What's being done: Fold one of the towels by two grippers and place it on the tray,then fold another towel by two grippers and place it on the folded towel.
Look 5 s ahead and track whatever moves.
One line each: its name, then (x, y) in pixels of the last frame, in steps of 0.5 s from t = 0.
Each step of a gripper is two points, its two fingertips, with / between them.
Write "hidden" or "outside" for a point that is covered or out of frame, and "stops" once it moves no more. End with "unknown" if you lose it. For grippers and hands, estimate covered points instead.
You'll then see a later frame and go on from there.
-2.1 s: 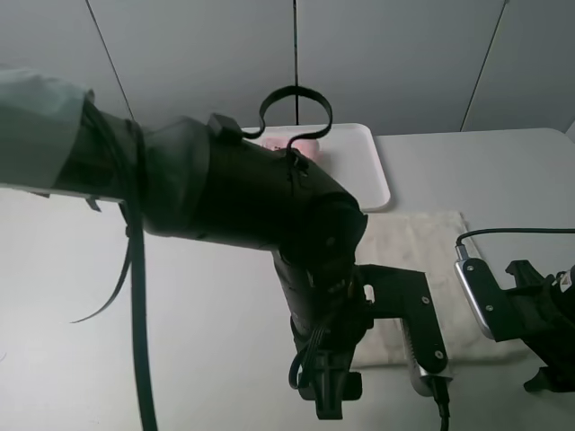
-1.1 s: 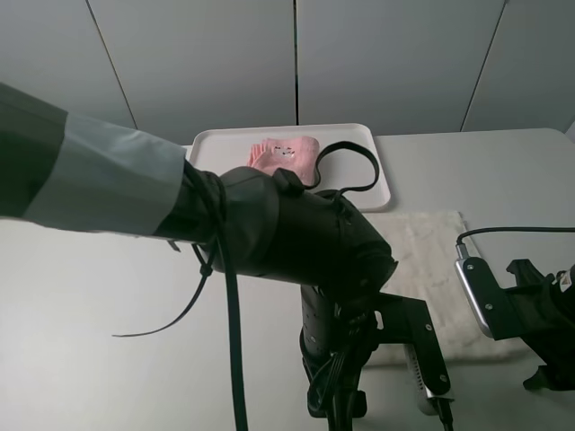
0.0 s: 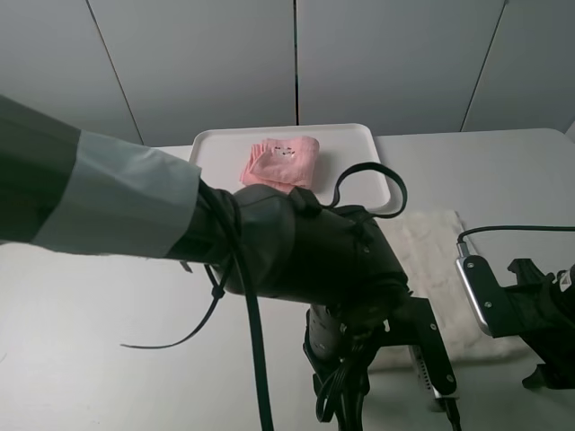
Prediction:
cream towel: (411, 289) (411, 290) (410, 290) (407, 288) (407, 277) (407, 266) (407, 254) (407, 240) (405, 239) (404, 242) (402, 245)
left gripper: (321, 374)/(323, 352) (322, 357)/(324, 351) (323, 356)/(324, 351) (323, 356)/(324, 351) (320, 317)/(323, 312) (317, 275)/(321, 271) (315, 245)/(318, 242) (311, 225)/(315, 222) (304, 222)/(315, 224) (295, 223)/(317, 232) (286, 224)/(318, 240)
right gripper: (513, 328)/(523, 384) (512, 327)/(521, 382) (507, 333)/(511, 360) (500, 331)/(503, 341) (500, 312)/(501, 321) (501, 291)/(500, 300) (498, 259)/(497, 267) (493, 219)/(493, 225) (476, 212)/(483, 216) (456, 213)/(472, 216) (436, 214)/(461, 216)

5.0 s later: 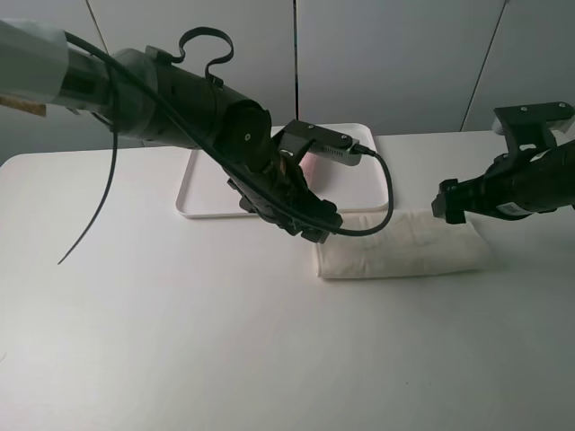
left gripper: (286, 224)/(318, 241) (270, 228)/(322, 240) (269, 237)/(321, 246) (268, 246)/(320, 253) (265, 248)/(317, 255) stops
right gripper: (435, 214)/(460, 215) (465, 216)/(530, 210) (468, 224)/(538, 219) (467, 233)/(537, 229) (460, 232)/(528, 229) (451, 239)/(515, 235) (449, 249)/(503, 244) (450, 249)/(485, 242) (451, 249)/(469, 239) (453, 241)/(467, 232) (451, 233)/(460, 223)

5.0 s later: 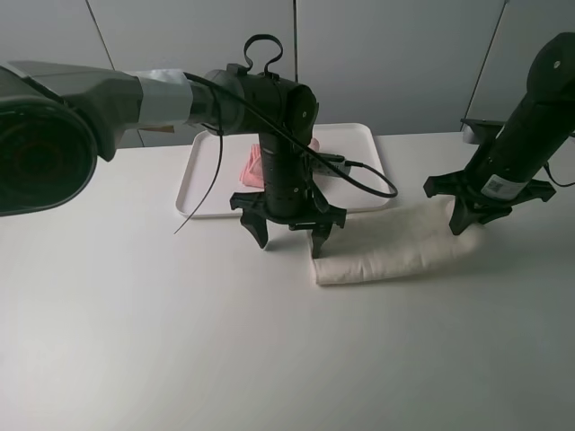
cream towel: (394, 243) (373, 242) (365, 237) (356, 241) (352, 243) (348, 244) (347, 244) (345, 244) (344, 240) stops
left gripper: (263, 248)/(314, 258) (262, 247)/(312, 259) (261, 247)/(311, 259) (260, 247)/(311, 259) (260, 246)/(310, 259) (260, 245)/(310, 259) (260, 246)/(309, 260) (259, 230)/(307, 240) (264, 193)/(313, 199) (266, 172)/(315, 176) (263, 171)/(311, 174)
right gripper: (456, 234)/(464, 224) (403, 214)/(413, 209) (389, 204)/(398, 201) (364, 218)/(371, 221) (356, 219)/(363, 225) (349, 221)/(356, 228) (347, 220)/(355, 227) (347, 220)/(354, 227) (344, 213)/(353, 223) (338, 202)/(351, 222) (351, 208)/(369, 231)

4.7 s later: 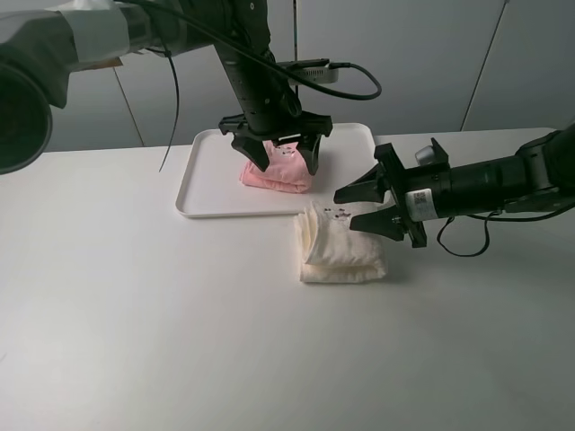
cream towel: (341, 243) (341, 243) (341, 243) (339, 242) (339, 242) (336, 244) (363, 191) (368, 105) (294, 70) (254, 73) (252, 74)
left gripper: (264, 171)/(313, 175) (262, 170)/(310, 173) (262, 172)/(311, 174) (262, 172)/(311, 174) (262, 172)/(311, 174) (272, 172)/(319, 176) (256, 148)/(301, 159) (203, 154)/(248, 171) (168, 180)/(213, 199) stops
right gripper: (334, 198)/(350, 224) (364, 215)/(383, 236) (362, 238)/(386, 254) (356, 242)/(383, 257) (361, 253)/(370, 257) (359, 249)/(367, 253) (382, 183)/(389, 189) (385, 91)/(391, 96) (308, 51)/(314, 58) (266, 46)/(274, 57) (262, 49)/(271, 60)

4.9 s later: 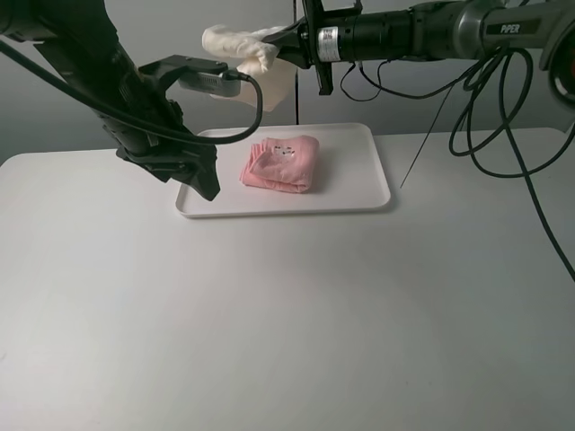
cream towel: (251, 66) (258, 111) (263, 142) (267, 147) stops
left gripper: (165, 181)/(211, 200) (165, 181)/(211, 200) (165, 181)/(211, 200) (164, 181)/(210, 201) (163, 181)/(208, 201) (129, 184)/(168, 197) (20, 179)/(37, 184) outside outside outside outside
right gripper: (261, 40)/(270, 52) (267, 90)/(274, 99) (275, 131)/(284, 138) (294, 126)/(319, 133) (314, 113)/(358, 120) (368, 110)/(425, 107) (475, 164)/(552, 171) outside outside outside outside

